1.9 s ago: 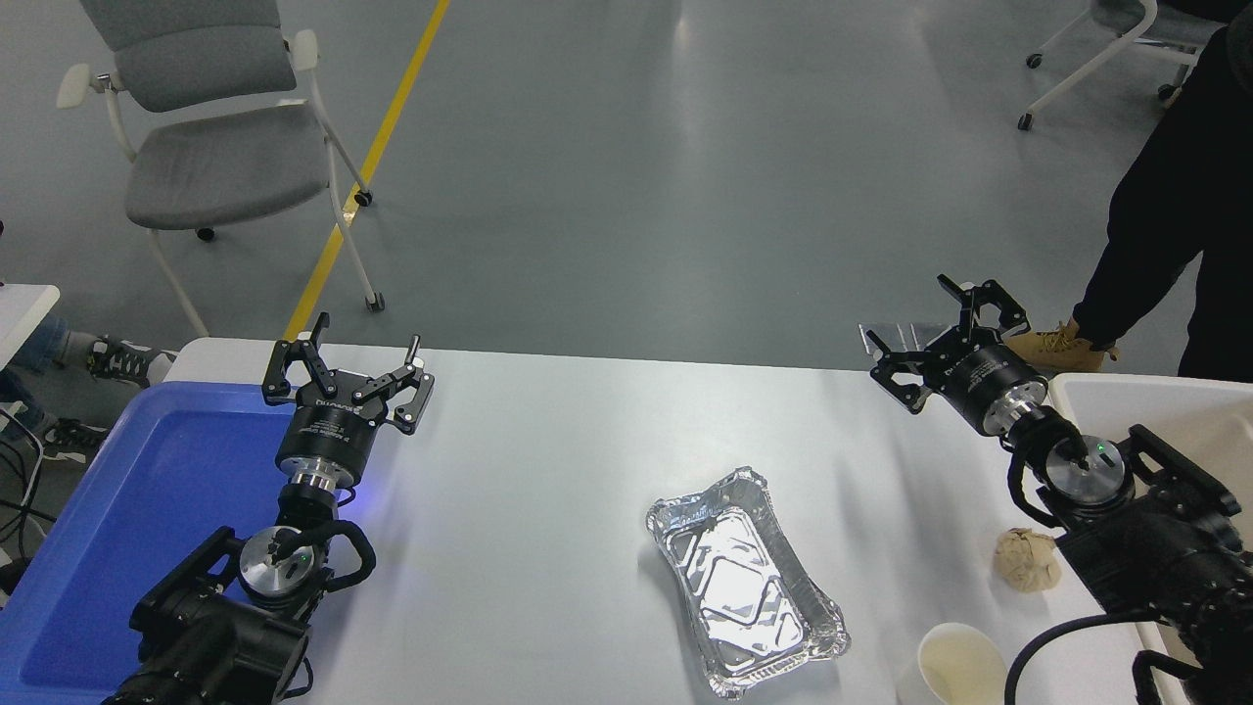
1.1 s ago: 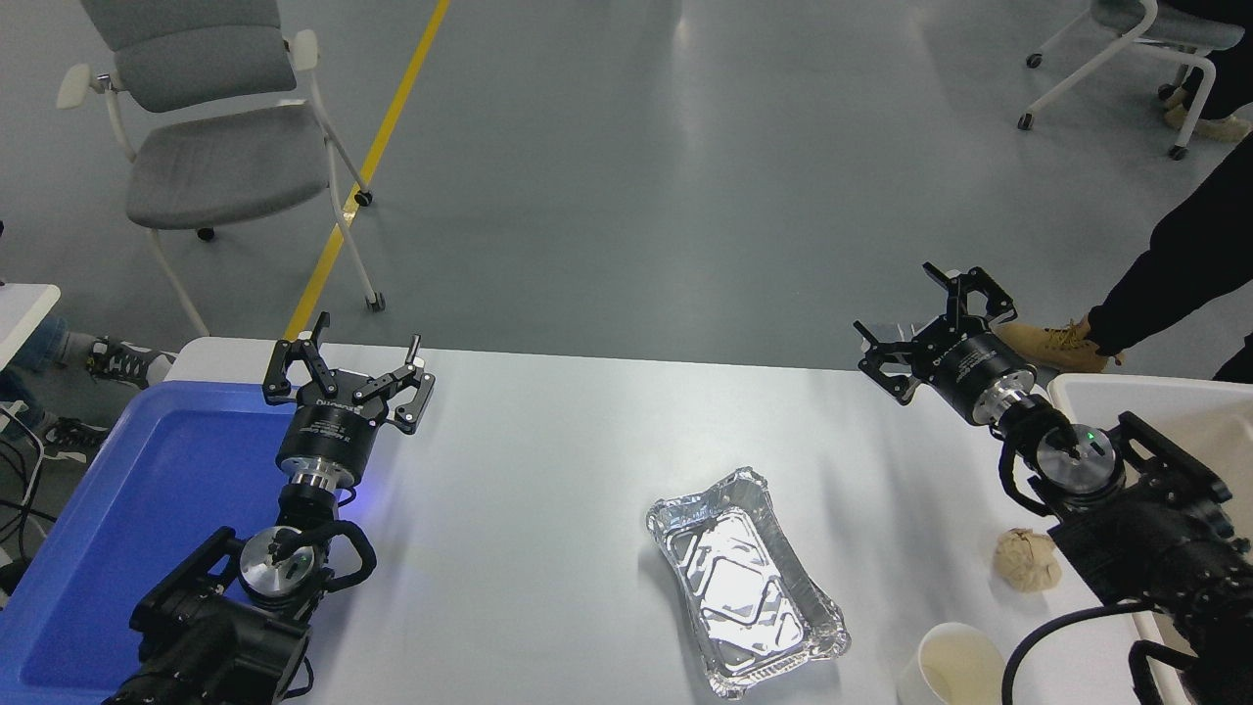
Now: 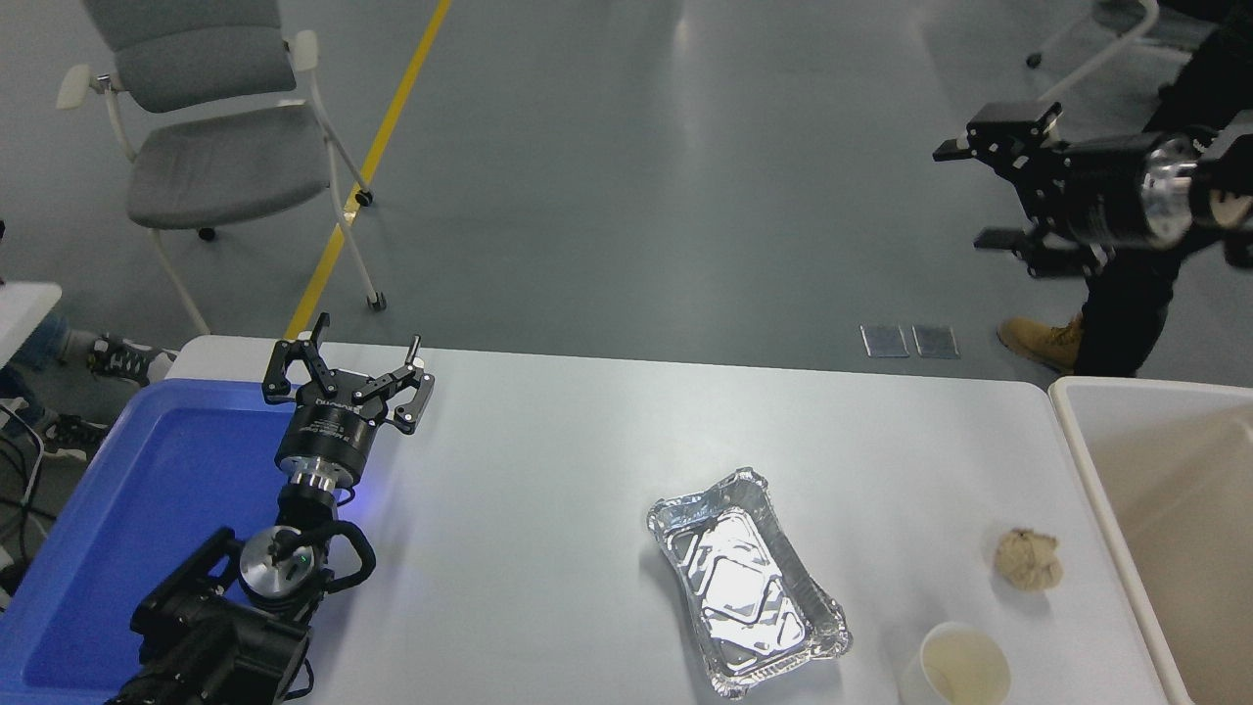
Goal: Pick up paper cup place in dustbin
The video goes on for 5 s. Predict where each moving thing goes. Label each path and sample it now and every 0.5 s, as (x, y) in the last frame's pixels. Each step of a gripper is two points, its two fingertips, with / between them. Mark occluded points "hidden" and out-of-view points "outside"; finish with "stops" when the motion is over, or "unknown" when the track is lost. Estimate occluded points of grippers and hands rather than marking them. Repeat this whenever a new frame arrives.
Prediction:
robot's right gripper: (949, 159)/(984, 238) (973, 255)/(1059, 298) (1010, 313)/(1124, 328) (1103, 359)/(1230, 376) (1150, 334)/outside (1148, 292)/outside (1087, 454)/(1202, 459) (1007, 600)/(1101, 592) (963, 637)/(1046, 624) (956, 658)/(1035, 646) (972, 666)/(988, 663)

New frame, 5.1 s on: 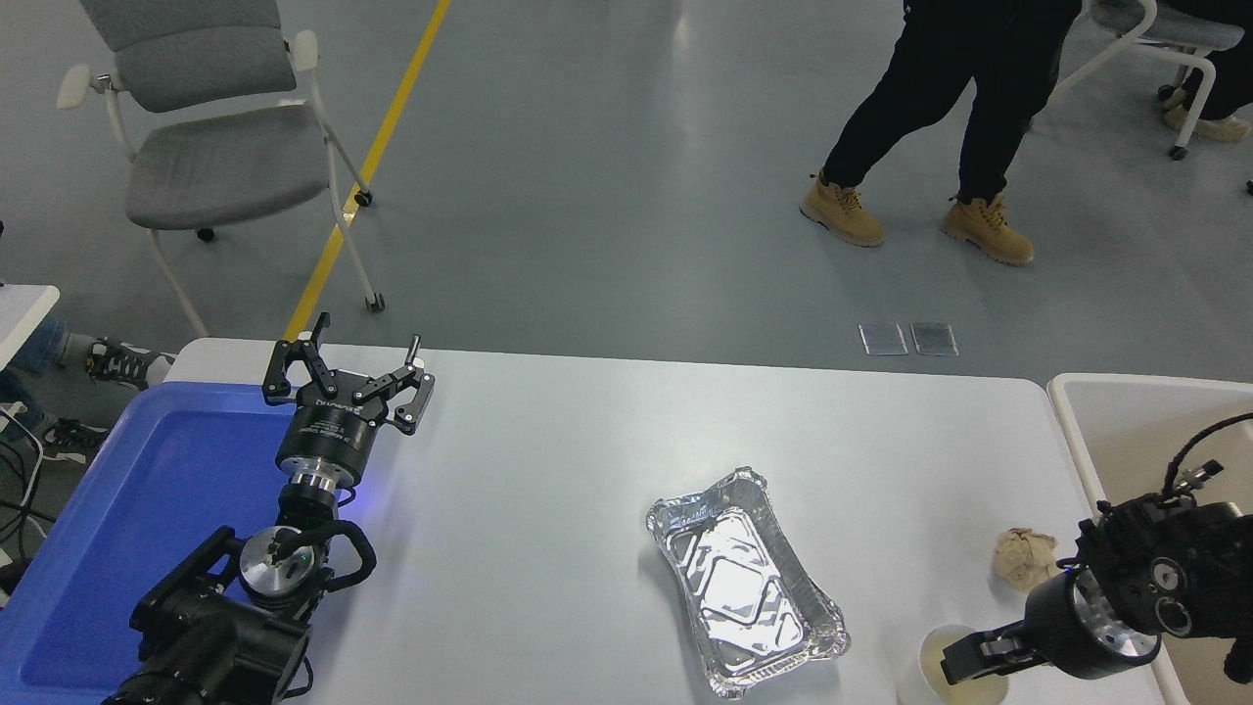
white paper cup: (953, 668) (952, 664) (974, 622) (1096, 525) (1182, 354) (1244, 246) (1234, 279) (1238, 370) (1238, 498) (1218, 546) hidden
robot's right gripper: (978, 665)/(978, 665) (978, 658)/(978, 658) (999, 622)/(999, 622) (1126, 498)/(1126, 498) (1231, 377)/(1231, 377) outside outside outside outside outside outside

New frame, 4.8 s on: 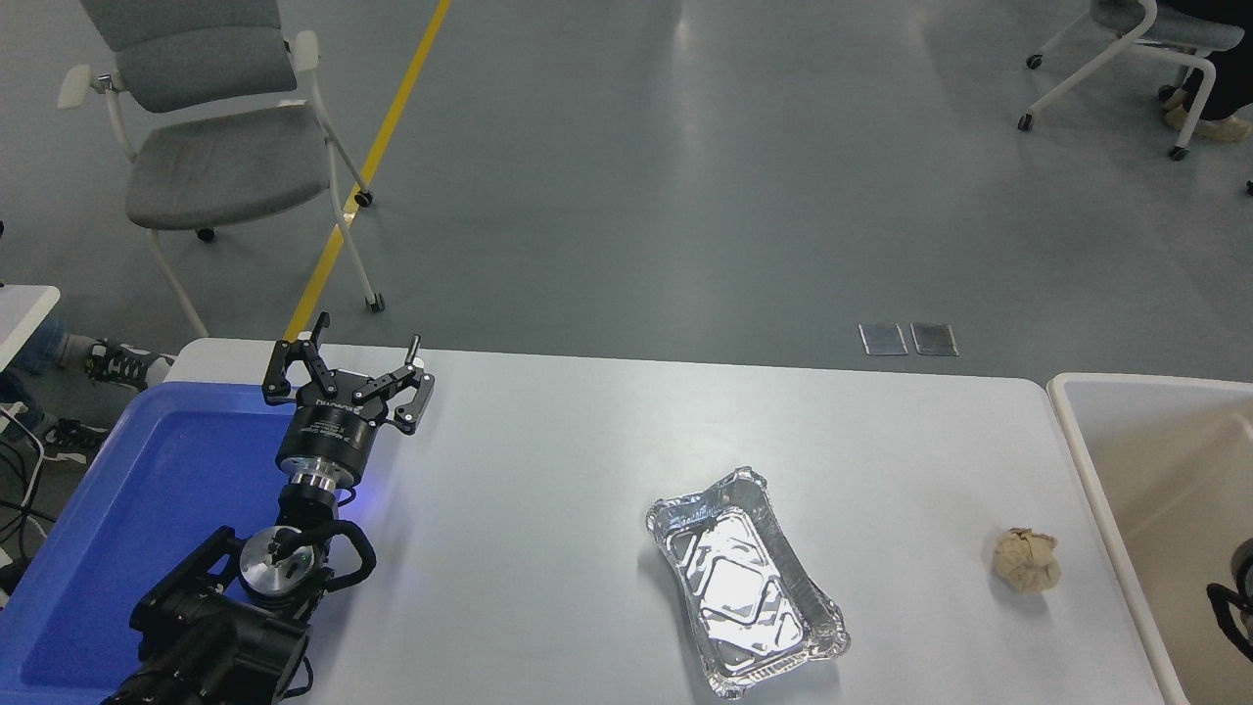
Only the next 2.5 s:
robot's right gripper: outside outside (1116, 188)/(1178, 249) (1007, 241)/(1104, 254) (912, 342)/(1013, 352) (902, 446)/(1006, 453)

